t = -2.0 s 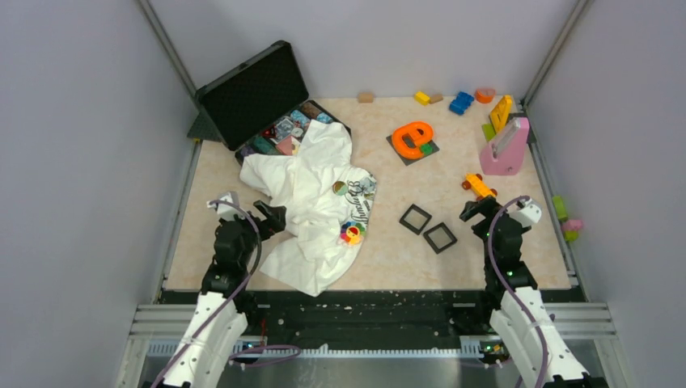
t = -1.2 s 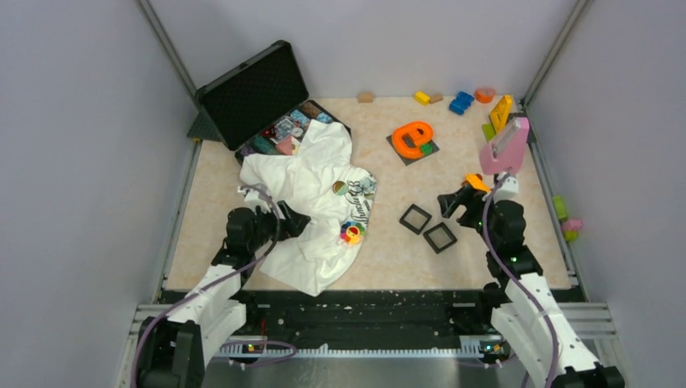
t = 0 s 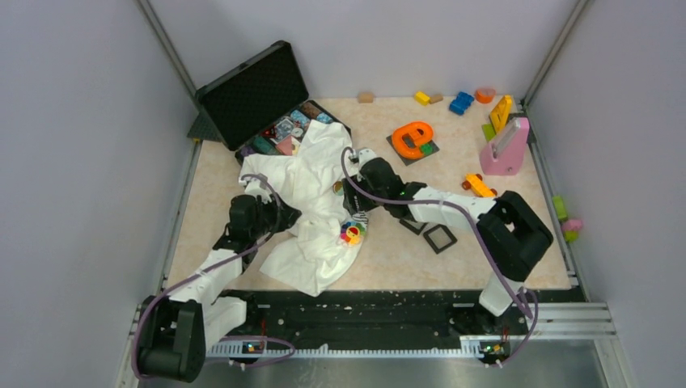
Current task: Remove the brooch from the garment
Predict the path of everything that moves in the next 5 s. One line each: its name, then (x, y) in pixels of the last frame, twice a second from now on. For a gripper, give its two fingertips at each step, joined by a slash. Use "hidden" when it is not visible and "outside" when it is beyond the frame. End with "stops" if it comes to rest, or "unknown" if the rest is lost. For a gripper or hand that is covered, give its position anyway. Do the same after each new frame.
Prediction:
multicoloured flower brooch: (352, 233) (352, 233) (352, 233) (352, 233) (352, 233) hidden hidden hidden hidden (332, 221) (336, 223)
robot's left gripper: (293, 213)/(300, 212) (290, 209)/(300, 207) (321, 223)/(337, 231) (351, 209)/(366, 221) (351, 224)/(363, 238) (355, 228)/(366, 242) (353, 225)/(365, 239) (349, 225)/(360, 237) (352, 222)/(352, 222) (335, 218)/(335, 218) (338, 220)/(338, 220)
robot's right gripper: (344, 205)/(360, 198) (335, 193)/(350, 186) (364, 220)/(380, 212) (402, 215)/(420, 212) (412, 215)/(431, 214) (412, 217)/(430, 216) (412, 217)/(431, 217) (412, 219)/(432, 218) (410, 220)/(430, 219) (375, 231)/(390, 222) (354, 224)/(364, 210)

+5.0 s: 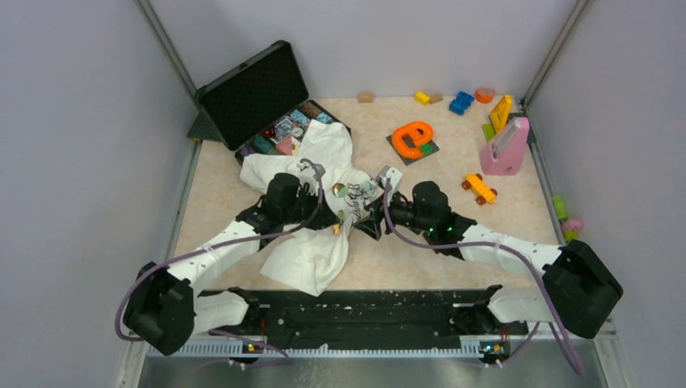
multicoloured flower brooch: (337, 223) (326, 220) (330, 223) (331, 224) (332, 223) (331, 224) (329, 225) hidden (321, 196) (328, 204) (329, 216)
robot's left gripper: (338, 220)/(338, 220) (323, 213)/(323, 213) (326, 216)/(332, 216) (328, 214)/(337, 213) (331, 205)/(340, 206) (334, 212)/(339, 213) (333, 216)/(333, 216) (316, 198)/(316, 198) (320, 192)/(320, 192) (330, 207)/(330, 207) (328, 220)/(328, 220)
robot's right gripper: (354, 223)/(364, 209) (345, 219)/(353, 208) (343, 229)/(349, 221) (343, 228)/(347, 221) (341, 226)/(346, 219) (348, 222)/(353, 215) (351, 217)/(356, 210) (345, 212)/(351, 205) (346, 199)/(355, 190) (344, 207)/(354, 196) (339, 231)/(345, 220)

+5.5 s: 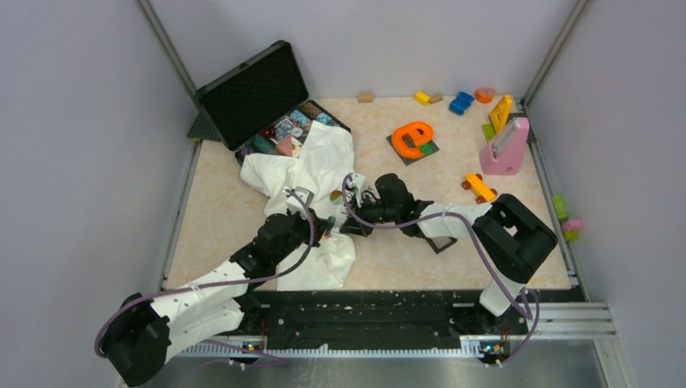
white printed T-shirt: (311, 201) (310, 205) (309, 208) (309, 211) (310, 212) (310, 212) (310, 213) (311, 213) (311, 214) (312, 218) (313, 221)
multicoloured flower brooch: (329, 226) (331, 221) (334, 214) (338, 208) (340, 212) (341, 213) (343, 212) (346, 212) (366, 233) (367, 242) (367, 244)
robot's left gripper: (329, 221)/(329, 221) (329, 221)/(329, 221) (329, 213)/(329, 213) (332, 206)/(332, 206) (337, 216)/(337, 216) (339, 218)/(339, 218) (322, 209)/(344, 230) (322, 231)/(344, 247) (330, 232)/(332, 233) (333, 221)/(349, 249) (354, 226)/(359, 259)
robot's right gripper: (339, 231)/(339, 230) (333, 235)/(333, 235) (327, 233)/(330, 229) (348, 205)/(357, 190) (346, 221)/(347, 202) (341, 218)/(340, 210) (349, 207)/(349, 206) (355, 213)/(356, 212) (371, 236)/(371, 236) (372, 247)/(372, 247) (373, 249)/(373, 249)

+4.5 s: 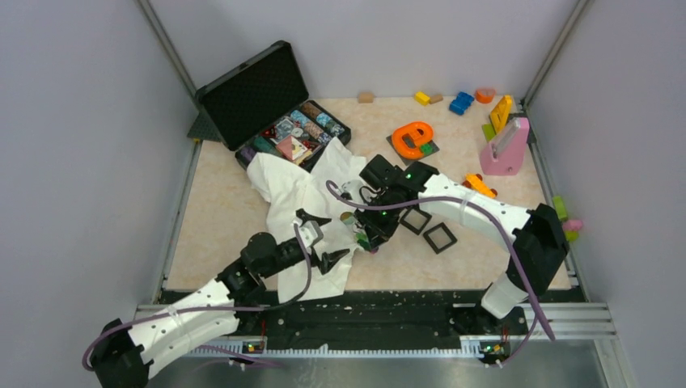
white printed T-shirt: (312, 218) (313, 221) (313, 221) (313, 221) (317, 222) (320, 222) (321, 224) (324, 226) stops
multicoloured flower brooch: (367, 242) (367, 244) (366, 244) (363, 243) (365, 236) (366, 217) (365, 224) (364, 226) (364, 229) (363, 231) (360, 234)
robot's left gripper: (333, 221)/(349, 249) (354, 226)/(359, 260) (363, 232)/(365, 258) (364, 248)/(364, 248) (363, 243)/(364, 245) (364, 225)/(365, 225) (364, 233)/(364, 233) (362, 236)/(363, 236) (362, 239)/(363, 239) (362, 241)/(363, 241) (358, 228)/(363, 241)
robot's right gripper: (372, 247)/(372, 247) (373, 249)/(373, 249) (372, 249)/(372, 249) (370, 252)/(374, 246) (370, 230)/(382, 210) (371, 221)/(389, 201) (376, 231)/(379, 220) (372, 240)/(372, 232) (369, 242)/(369, 233) (368, 237)/(368, 237) (364, 235)/(364, 235)

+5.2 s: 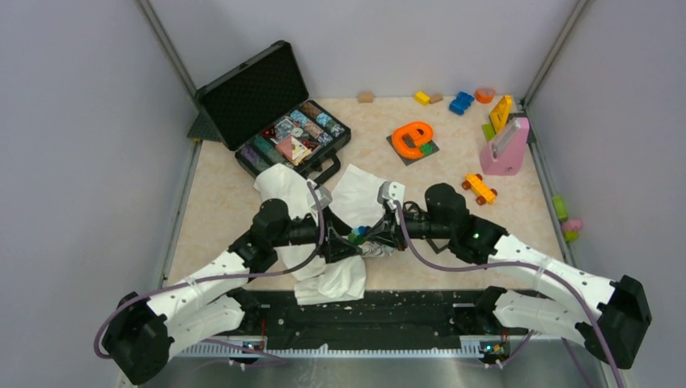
robot's left gripper: (356, 232)/(362, 249) (357, 231)/(364, 245) (353, 227)/(361, 244) (355, 233)/(360, 243) (358, 242)/(358, 242) (356, 237)/(360, 243) (343, 228)/(356, 247) (354, 236)/(360, 251) (359, 239)/(360, 242) (362, 240)/(362, 240) (351, 239)/(351, 239)
robot's right gripper: (364, 236)/(364, 236) (361, 235)/(361, 235) (362, 239)/(363, 238) (362, 240)/(362, 240) (362, 241)/(362, 241) (361, 240)/(361, 239) (364, 241)/(364, 241) (366, 244)/(366, 243) (365, 243)/(365, 243) (368, 235)/(373, 221) (374, 239)/(387, 227)

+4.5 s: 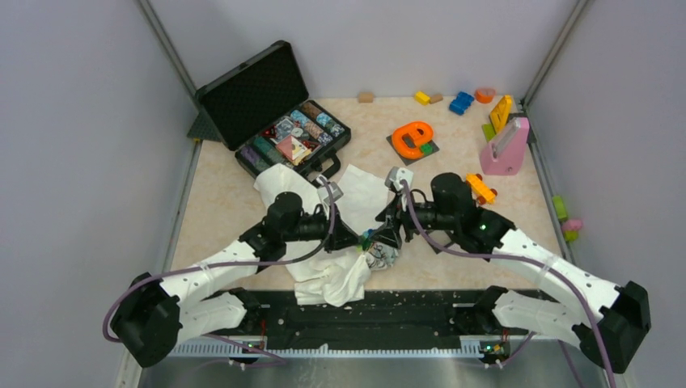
multicoloured flower brooch: (367, 239) (359, 241) (352, 236) stops
robot's left gripper: (362, 240)/(362, 240) (351, 240)/(351, 240) (347, 236)/(347, 236) (346, 236)/(346, 236) (346, 236)/(346, 236) (347, 237)/(347, 237) (343, 238)/(353, 245) (350, 247)/(354, 250) stops
robot's right gripper: (369, 235)/(375, 219) (375, 239)/(387, 228) (363, 242)/(370, 237) (354, 245)/(357, 242) (353, 243)/(355, 242) (352, 245)/(352, 245) (356, 247)/(356, 246) (355, 249)/(355, 249) stops

